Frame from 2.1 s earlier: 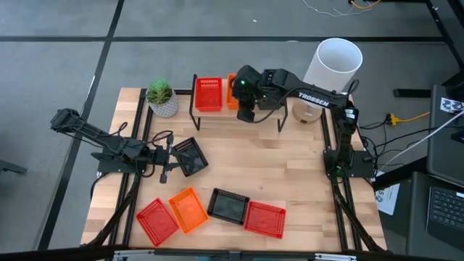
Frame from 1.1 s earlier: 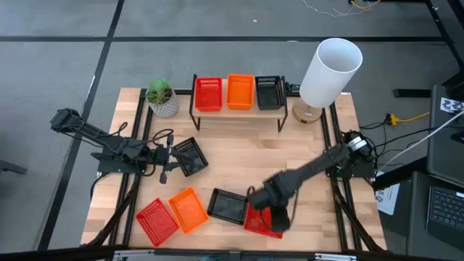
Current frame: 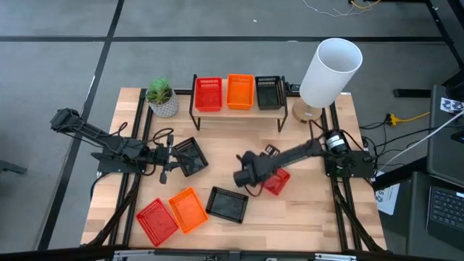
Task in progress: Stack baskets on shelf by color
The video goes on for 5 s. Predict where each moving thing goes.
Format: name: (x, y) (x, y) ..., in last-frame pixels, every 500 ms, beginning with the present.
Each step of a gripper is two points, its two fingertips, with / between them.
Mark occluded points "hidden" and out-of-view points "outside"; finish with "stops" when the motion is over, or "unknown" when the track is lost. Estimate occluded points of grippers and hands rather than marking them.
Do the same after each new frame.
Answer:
red plastic basket: (270, 177) (269, 175) (268, 173) (268, 173) (266, 173) (245, 143) (212, 93) (207, 82) stops
robot's right gripper: (260, 164)/(263, 160) (249, 168)/(252, 163) (279, 189)/(277, 184) (285, 188)/(283, 183) (270, 190)/(270, 189) (242, 175)/(242, 175) (210, 113)/(210, 113) (193, 80)/(193, 80) (205, 97)/(205, 97) (209, 97)/(209, 97) (207, 98)/(208, 95)

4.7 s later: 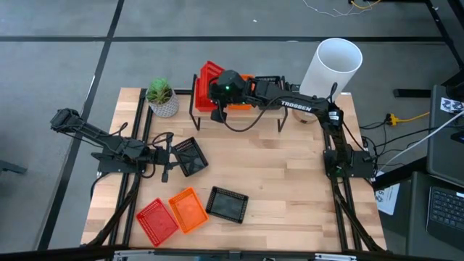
red plastic basket: (212, 82) (208, 85) (209, 88) (210, 90) (208, 93) stops
red plastic basket: (157, 222) (157, 222) (157, 222) (157, 222) (157, 222) (157, 222) (157, 222) (163, 218) (178, 207) (215, 184) (215, 184)
orange plastic basket: (188, 210) (188, 210) (188, 210) (188, 210) (188, 210) (188, 210) (188, 210) (194, 210) (209, 210) (243, 205) (243, 205)
black plastic basket: (227, 204) (227, 204) (227, 204) (227, 204) (227, 204) (227, 204) (227, 204) (231, 204) (242, 202) (276, 193) (276, 193)
robot's left gripper: (191, 157)/(190, 161) (191, 157)/(190, 161) (191, 157)/(190, 161) (191, 157)/(190, 161) (191, 157)/(190, 161) (190, 154)/(190, 158) (179, 177)/(179, 181) (155, 214)/(155, 218) (191, 196)/(192, 199) (220, 155)/(220, 159) (177, 170)/(177, 174)
robot's right gripper: (209, 98)/(209, 97) (207, 98)/(208, 93) (202, 101)/(203, 96) (217, 92)/(220, 87) (212, 98)/(214, 93) (232, 157)/(230, 152) (258, 175)/(256, 169) (271, 190)/(270, 183) (283, 192)/(283, 185) (283, 192)/(283, 185) (269, 184)/(271, 177)

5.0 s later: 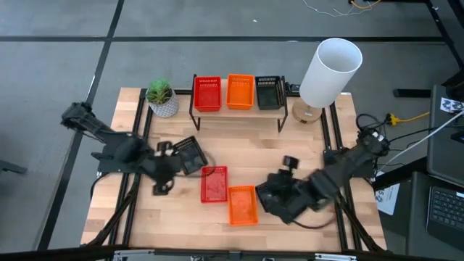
black plastic basket: (190, 155) (190, 155) (190, 155) (190, 155) (190, 155) (190, 155) (195, 154) (211, 150) (251, 107) (278, 76) (276, 80)
robot's left gripper: (177, 170)/(177, 174) (176, 170)/(176, 175) (185, 169)/(185, 173) (184, 159)/(183, 163) stops
robot's right gripper: (269, 184)/(271, 177) (221, 191)/(221, 185) (211, 186)/(211, 180) (194, 174)/(194, 169) (197, 175)/(196, 170) (199, 172)/(198, 167) (198, 170)/(198, 170) (209, 167)/(209, 167) (247, 131)/(247, 131) (283, 89)/(283, 89) (279, 99)/(279, 99)

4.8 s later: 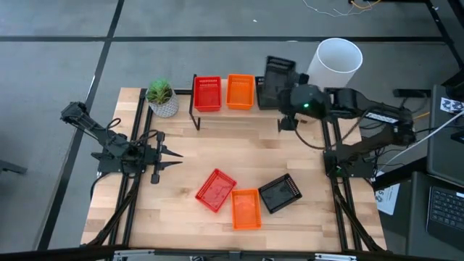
black plastic basket: (279, 78) (272, 83) (268, 86) (270, 88) stops
robot's right gripper: (278, 96)/(278, 96) (270, 103)/(270, 103) (270, 101)/(270, 101) (272, 102)/(272, 101) (274, 102)/(275, 99) (272, 102)/(274, 95) (274, 101)/(277, 93) (273, 99)/(275, 92) (271, 144)/(272, 138) (276, 193)/(279, 188) (285, 188)/(288, 184)

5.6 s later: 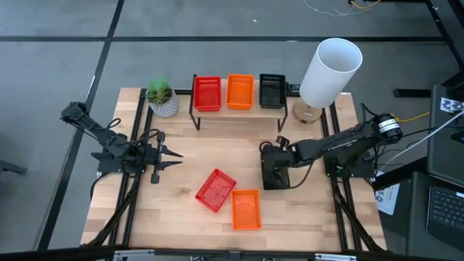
black plastic basket: (275, 172) (274, 171) (274, 171) (275, 161) (276, 152) (274, 108) (275, 78) (273, 85) (272, 91) stops
robot's right gripper: (265, 161)/(267, 156) (271, 193)/(271, 187) (274, 194)/(275, 188) (275, 192)/(275, 187) (269, 171)/(269, 171) (278, 115)/(278, 115) (271, 97)/(271, 97) (272, 103)/(272, 103) (271, 105)/(272, 99) (259, 138)/(259, 134) (248, 206)/(247, 200)

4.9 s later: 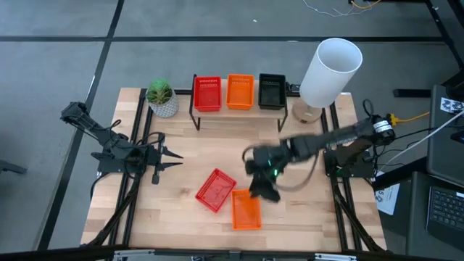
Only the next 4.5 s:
orange plastic basket: (246, 210) (246, 210) (246, 210) (247, 207) (267, 189) (276, 131) (252, 81) (243, 77) (241, 82) (242, 84)
robot's left gripper: (183, 158)/(183, 163) (183, 158)/(183, 163) (183, 160)/(183, 164) (183, 160)/(183, 165) (183, 160)/(183, 165) (183, 160)/(183, 165) (186, 163)/(185, 167) (191, 152)/(191, 156) (192, 146)/(192, 150) (192, 147)/(191, 151)
robot's right gripper: (251, 195)/(250, 189) (240, 238)/(238, 230) (240, 236)/(240, 229) (250, 227)/(251, 221) (272, 212)/(272, 212) (269, 151)/(269, 151) (249, 100)/(249, 100) (241, 96)/(241, 96) (243, 101)/(243, 101) (243, 102)/(244, 98)

